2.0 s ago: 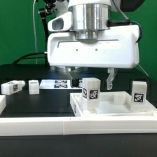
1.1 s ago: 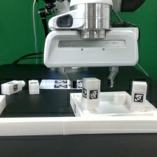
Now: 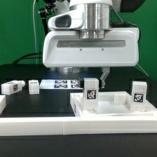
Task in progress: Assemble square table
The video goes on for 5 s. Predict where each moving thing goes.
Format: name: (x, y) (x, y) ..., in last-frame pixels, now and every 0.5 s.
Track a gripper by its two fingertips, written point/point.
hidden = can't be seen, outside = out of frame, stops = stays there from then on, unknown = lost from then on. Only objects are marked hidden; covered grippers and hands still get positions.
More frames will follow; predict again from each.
gripper: (83, 88)/(97, 87) (84, 87)/(96, 88) (87, 87)/(95, 89) (88, 87)/(93, 89) (87, 87)/(95, 90) (82, 87)/(104, 90) (76, 88)/(105, 89) (75, 89)/(105, 88) (78, 89)/(101, 88) (83, 88)/(96, 88) (84, 88)/(96, 89)

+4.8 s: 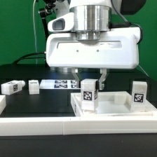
gripper: (84, 88)/(96, 89) (89, 88)/(97, 90) (91, 88)/(96, 90) (89, 88)/(99, 91) (85, 88)/(109, 90) (79, 89)/(108, 90) (75, 89)/(105, 89) (81, 89)/(98, 89) (82, 89)/(96, 89) (84, 89)/(94, 90) (89, 89)/(94, 90)

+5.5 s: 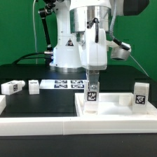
gripper: (91, 89)/(93, 90) (88, 89)/(98, 91) (81, 89)/(104, 91) (78, 90)/(106, 90) (76, 90)/(106, 90) (82, 90)/(99, 90) (84, 90)/(97, 90) (85, 90)/(96, 91) (89, 88)/(94, 90) (90, 89)/(92, 91) (87, 89)/(97, 92)

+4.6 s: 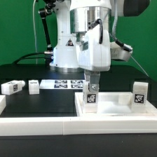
gripper: (90, 89)/(92, 91) (85, 89)/(99, 92) (80, 90)/(104, 92) (72, 90)/(101, 91) (72, 90)/(102, 91) (80, 90)/(95, 91) (80, 90)/(94, 91) (83, 90)/(94, 92) (86, 90)/(91, 91) (87, 90)/(89, 91) (85, 89)/(93, 93)

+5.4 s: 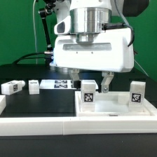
gripper: (79, 88)/(101, 92) (75, 89)/(102, 92) (73, 90)/(102, 92) (77, 91)/(96, 91) (80, 91)/(93, 92) (84, 90)/(94, 92) (85, 90)/(90, 92) (87, 90)/(87, 92) (84, 89)/(90, 94) (76, 89)/(98, 93) (72, 90)/(101, 91)

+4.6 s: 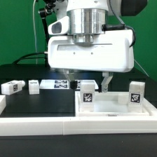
white table leg: (87, 97) (87, 97) (85, 97) (83, 96) (82, 96) stops
white table leg: (136, 97) (136, 97) (135, 97) (134, 97) (133, 98) stops
gripper: (75, 89)/(99, 92) (72, 90)/(100, 91) (70, 90)/(99, 91) (78, 91)/(91, 91) (75, 90)/(87, 91) (71, 86)/(92, 89) (77, 77)/(98, 79) (77, 77)/(98, 80) (80, 79)/(97, 82) (85, 80)/(94, 84) (92, 82)/(94, 87)

